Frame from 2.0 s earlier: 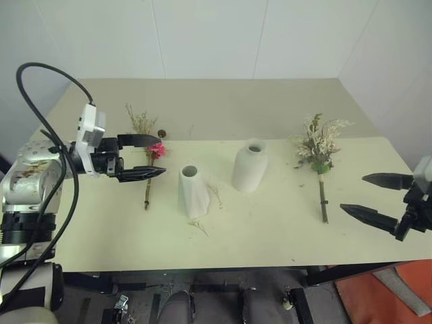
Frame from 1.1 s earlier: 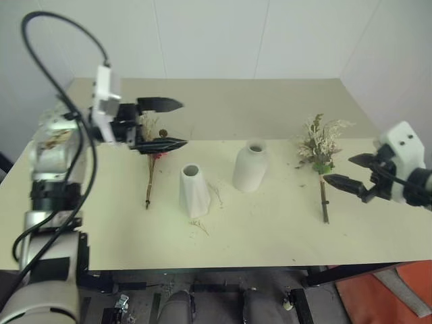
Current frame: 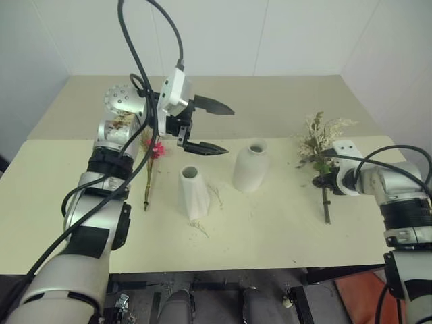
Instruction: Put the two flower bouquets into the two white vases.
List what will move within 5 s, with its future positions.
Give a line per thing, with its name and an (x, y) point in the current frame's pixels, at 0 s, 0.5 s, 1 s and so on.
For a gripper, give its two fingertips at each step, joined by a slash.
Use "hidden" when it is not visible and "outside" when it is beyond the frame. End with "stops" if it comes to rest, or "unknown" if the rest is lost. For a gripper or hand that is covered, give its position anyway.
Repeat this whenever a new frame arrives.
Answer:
pale pink rose bouquet: (321, 157) (337, 103) (359, 32) (325, 41) (290, 51) (269, 68) (250, 92) (252, 92) stops
bright pink daisy bouquet: (150, 150) (148, 150) (145, 151) (145, 151) (145, 151) (145, 151) (145, 151) (150, 150) (150, 150) (150, 150) (146, 116)
left gripper: (236, 113)/(229, 152) (219, 115)/(217, 151) (199, 117)/(201, 151) (193, 119)/(196, 153) (187, 122)/(192, 155) (183, 123)/(190, 156) (181, 124)/(187, 156) (138, 126)/(160, 142) (140, 154)/(163, 169) (142, 162)/(164, 173) (147, 139)/(160, 143)
right gripper: (335, 170)/(313, 182) (337, 125)/(328, 127) (342, 61)/(334, 59) (307, 76)/(299, 75) (272, 91)/(264, 90) (261, 102)/(246, 105) (260, 115)/(233, 123) (286, 128)/(259, 146) (279, 145)/(265, 180) (283, 146)/(267, 180) (286, 151)/(270, 185)

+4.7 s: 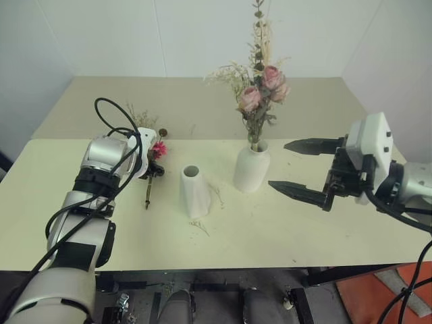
bright pink daisy bouquet: (151, 149) (143, 93) (130, 49) (134, 43) (161, 62) (172, 73) (186, 94) (190, 118) (201, 130) stops
left gripper: (145, 167)/(162, 172) (149, 121)/(159, 123) (149, 81)/(154, 81) (161, 76)/(166, 78) (185, 99)/(190, 102) (193, 111)/(196, 113) (201, 135)/(204, 137) (195, 151)/(197, 159) (173, 145)/(176, 171) (145, 136)/(151, 166) (151, 143)/(152, 172)
right gripper: (283, 147)/(267, 182) (287, 153)/(272, 187) (293, 158)/(276, 192) (298, 161)/(278, 194) (301, 162)/(279, 195) (301, 164)/(279, 196) (301, 166)/(279, 197) (301, 163)/(280, 195) (309, 161)/(286, 193) (339, 165)/(315, 196) (355, 172)/(333, 206)

